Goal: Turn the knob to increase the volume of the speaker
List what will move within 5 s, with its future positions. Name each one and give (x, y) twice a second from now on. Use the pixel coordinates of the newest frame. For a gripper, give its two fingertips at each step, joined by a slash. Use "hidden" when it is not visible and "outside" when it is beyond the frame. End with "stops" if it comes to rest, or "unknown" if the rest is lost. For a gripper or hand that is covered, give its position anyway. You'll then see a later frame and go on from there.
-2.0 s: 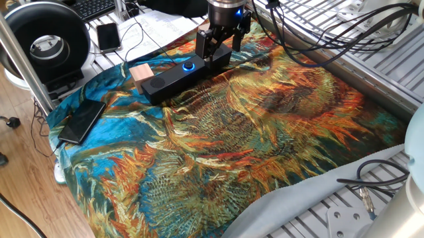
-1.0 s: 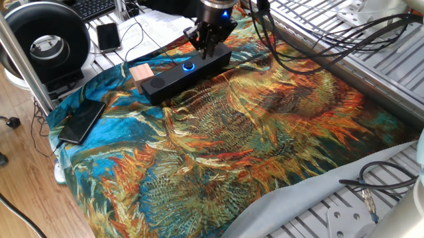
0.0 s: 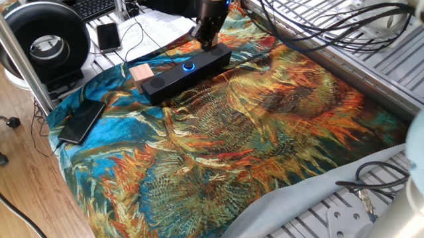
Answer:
gripper: (205, 50)/(206, 50) (199, 50)/(199, 49) (192, 48)/(193, 47) (185, 51)/(186, 51) (182, 49)/(184, 48) (186, 49)/(192, 46) (189, 50)/(196, 45) (188, 53)/(196, 46) (186, 53)/(194, 45) stops

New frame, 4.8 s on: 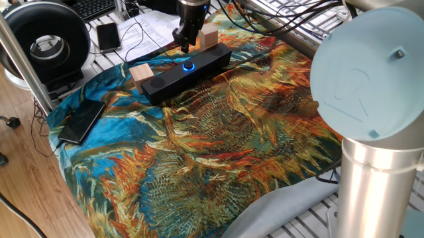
gripper: (184, 52)/(191, 45) (183, 51)/(190, 44) (184, 51)/(191, 44) (186, 50)/(193, 43) (190, 54)/(198, 47) (189, 60)/(197, 53) (184, 60)/(192, 53) (182, 61)/(190, 54) (181, 63)/(189, 57) (182, 66)/(190, 59) (183, 68)/(190, 61)

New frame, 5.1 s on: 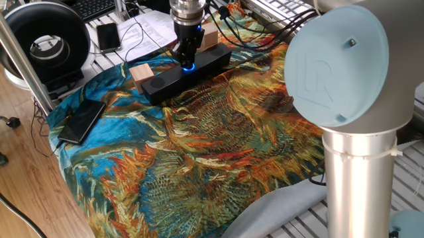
gripper: (183, 68)/(190, 62) (183, 68)/(189, 61) (182, 66)/(187, 58) (181, 70)/(184, 61) (184, 72)/(186, 62) (190, 68)/(189, 58) (194, 70)/(191, 60) (194, 70)/(191, 59) (192, 69)/(188, 58) stops

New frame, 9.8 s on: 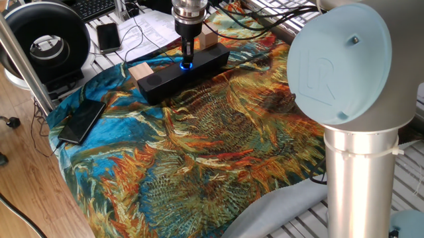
wooden block: (142, 77) (141, 75) (140, 74) (140, 74) (139, 73) (138, 72) (136, 69) stops
gripper: (186, 68)/(185, 62) (183, 67)/(184, 61) (181, 66)/(183, 61) (181, 66)/(184, 61) (180, 66)/(184, 62) (178, 65)/(182, 62) (175, 64)/(180, 62) (174, 65)/(182, 61) (175, 66)/(184, 59) (177, 65)/(183, 58) (179, 65)/(183, 56)

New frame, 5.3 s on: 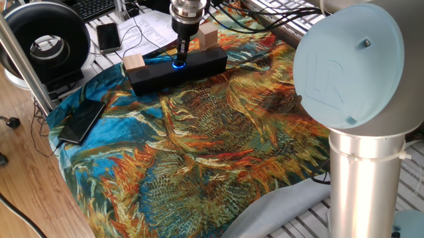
gripper: (180, 65)/(181, 56) (181, 67)/(179, 56) (180, 70)/(175, 59) (181, 72)/(174, 62) (184, 72)/(177, 62) (186, 69)/(180, 60) (187, 69)/(181, 60) stops

